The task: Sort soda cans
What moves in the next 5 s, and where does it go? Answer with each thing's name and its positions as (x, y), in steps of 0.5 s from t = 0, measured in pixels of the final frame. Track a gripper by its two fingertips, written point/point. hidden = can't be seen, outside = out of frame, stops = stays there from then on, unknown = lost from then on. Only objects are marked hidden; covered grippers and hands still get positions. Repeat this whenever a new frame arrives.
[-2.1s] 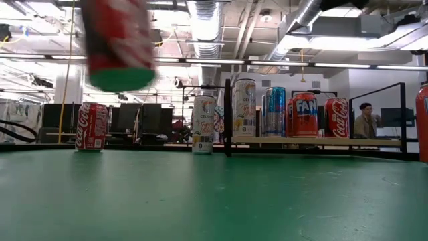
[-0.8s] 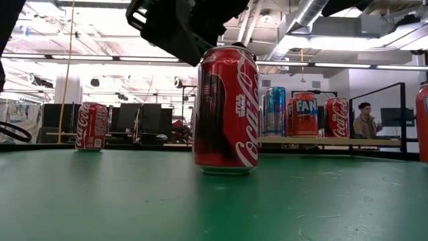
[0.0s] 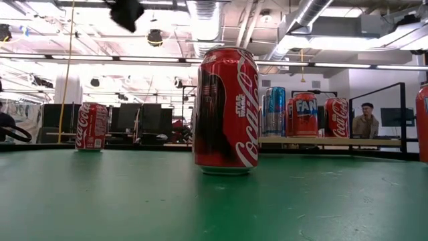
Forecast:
robot's left gripper: (137, 31)/outside (120, 43)/(88, 14) (105, 58)/(70, 27) (97, 52)/(62, 18) (96, 54)/(60, 21) (94, 53)/(56, 18) (94, 54)/(56, 19) (94, 55)/(55, 20) (94, 55)/(56, 20) (94, 55)/(56, 20) (93, 54)/(52, 18)
robot's right gripper: outside outside/(237, 8) outside/(235, 23) (230, 22)/(225, 42) (226, 8)/(221, 30) (221, 9)/(218, 35) (225, 45)/(212, 61) (224, 52)/(214, 65) outside/(180, 24) (177, 25)/(186, 51) outside/(193, 28)

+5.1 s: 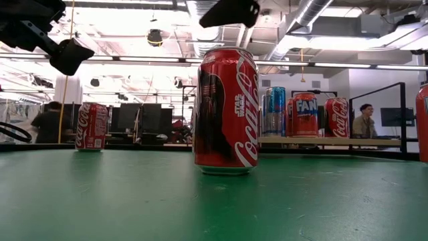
red Star Wars Coca-Cola can: (227, 110) (227, 110) (227, 110) (227, 110) (224, 104) (219, 94) (280, 78) (352, 78) (361, 99) (356, 111) (350, 115)
robot's right gripper: outside/(203, 34) (227, 5)/(218, 41) (236, 32)/(224, 60) (237, 54)/(226, 77) (224, 91)/(218, 104) (220, 75)/(220, 91) (285, 50)/(292, 59) (333, 73)/(356, 71) (336, 96)/(361, 93) (340, 110)/(364, 107) (335, 111)/(359, 109)

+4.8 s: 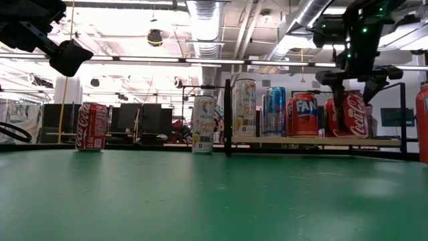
robot's left gripper: (91, 55)/(49, 18) (91, 55)/(49, 19) (91, 55)/(49, 19) (91, 55)/(49, 18) (91, 55)/(49, 18) (91, 55)/(49, 18) (91, 55)/(49, 18) (92, 55)/(50, 18) (97, 60)/(64, 29) (124, 64)/(112, 45) (163, 74)/(162, 66)
robot's right gripper: (335, 111)/(359, 109) (333, 111)/(357, 109) (329, 114)/(352, 111) (328, 115)/(354, 112) (328, 116)/(355, 112) (324, 103)/(350, 99) (293, 68)/(314, 76) outside/(288, 19) outside/(259, 20) outside/(259, 18) outside/(264, 18)

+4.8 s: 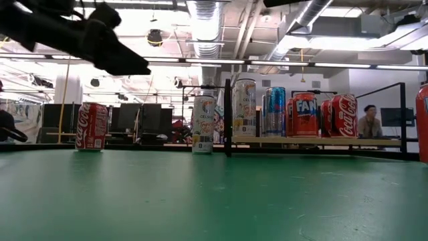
white Celsius can: (203, 125) (203, 125) (203, 125) (202, 125) (201, 125) (199, 86) (225, 52) (246, 59) (251, 79) (255, 98) (255, 103)
robot's left gripper: (151, 70)/(148, 66) (175, 77)/(178, 70) (192, 86)/(198, 84) (203, 98)/(210, 96) (206, 103)/(212, 101) (197, 73)/(200, 68) (218, 15)/(220, 3) (263, 44)/(267, 40) (261, 62)/(264, 61) (264, 73)/(267, 74) (259, 75)/(265, 77)
robot's right gripper: outside/(266, 14) (252, 6)/(266, 23) (250, 17)/(265, 32) (260, 36)/(276, 47) (262, 37)/(279, 50) (265, 34)/(281, 51) (265, 37)/(280, 51) (272, 44)/(286, 55) (285, 46)/(297, 57) stops

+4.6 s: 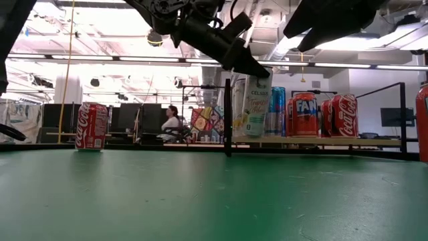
robot's left gripper: (263, 73)/(266, 75) (258, 76)/(265, 78) (260, 71)/(268, 73) (264, 36)/(272, 33) outside outside outside (115, 8)/outside (112, 7)/outside stops
robot's right gripper: (285, 46)/(297, 57) (285, 46)/(297, 57) (285, 46)/(297, 57) (285, 46)/(297, 57) (275, 34)/(291, 55) outside outside outside outside outside outside

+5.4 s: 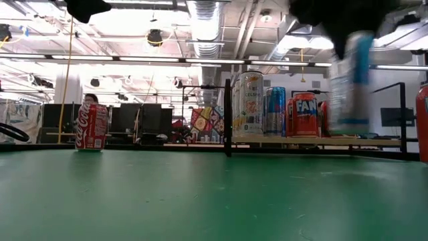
blue and silver Red Bull can: (350, 84) (298, 106) (299, 108) (298, 109) (298, 109) (298, 109) (292, 109) (286, 108) (285, 108) stops
robot's left gripper: (112, 7)/outside (110, 12)/outside (110, 12)/outside (110, 13)/outside (109, 16)/outside (108, 19)/outside (109, 23)/outside stops
robot's right gripper: (351, 66)/(372, 67) (296, 93)/(312, 93) (295, 98)/(311, 98) (283, 98)/(308, 99) (285, 63)/(305, 68) (331, 100)/(335, 101) (316, 122)/(316, 122) (297, 120)/(297, 120) (290, 113)/(291, 114) (283, 107)/(283, 107) (284, 110)/(284, 110)

